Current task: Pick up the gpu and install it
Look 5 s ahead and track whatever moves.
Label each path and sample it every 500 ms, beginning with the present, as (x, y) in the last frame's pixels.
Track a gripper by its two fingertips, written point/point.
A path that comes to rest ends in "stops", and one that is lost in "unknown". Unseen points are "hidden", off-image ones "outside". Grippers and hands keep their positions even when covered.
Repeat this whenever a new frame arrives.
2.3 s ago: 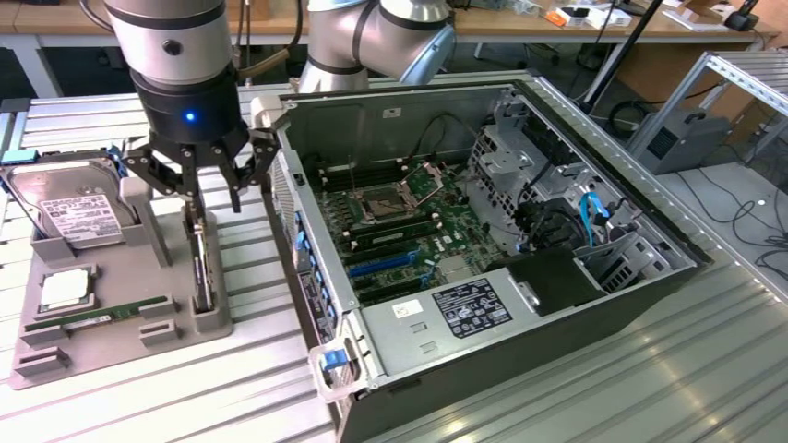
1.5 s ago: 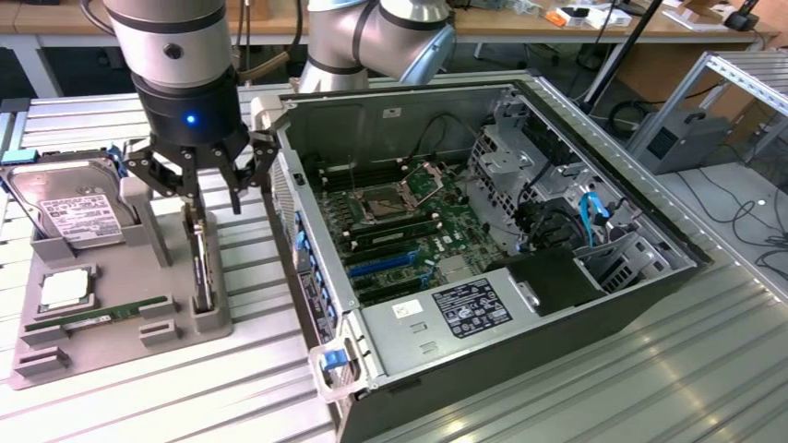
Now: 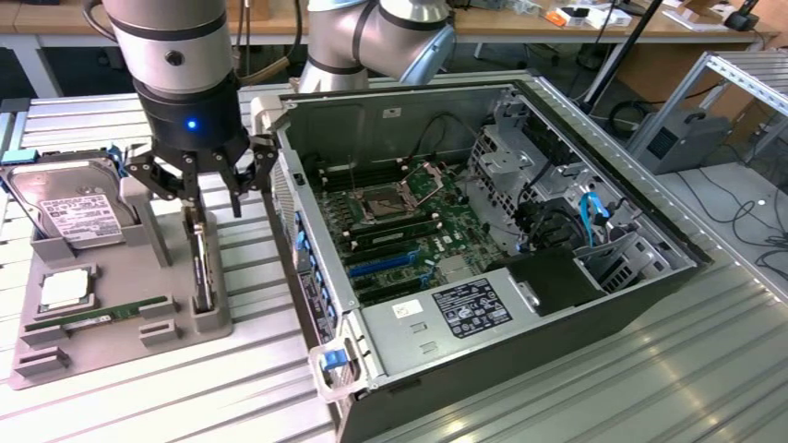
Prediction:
gripper: (235, 211)/(204, 215) (235, 215)/(204, 219) (232, 217)/(200, 220) (225, 218)/(194, 222) (225, 218)/(194, 223) (223, 219)/(192, 224) (219, 226)/(188, 231) (215, 232)/(184, 237) stops

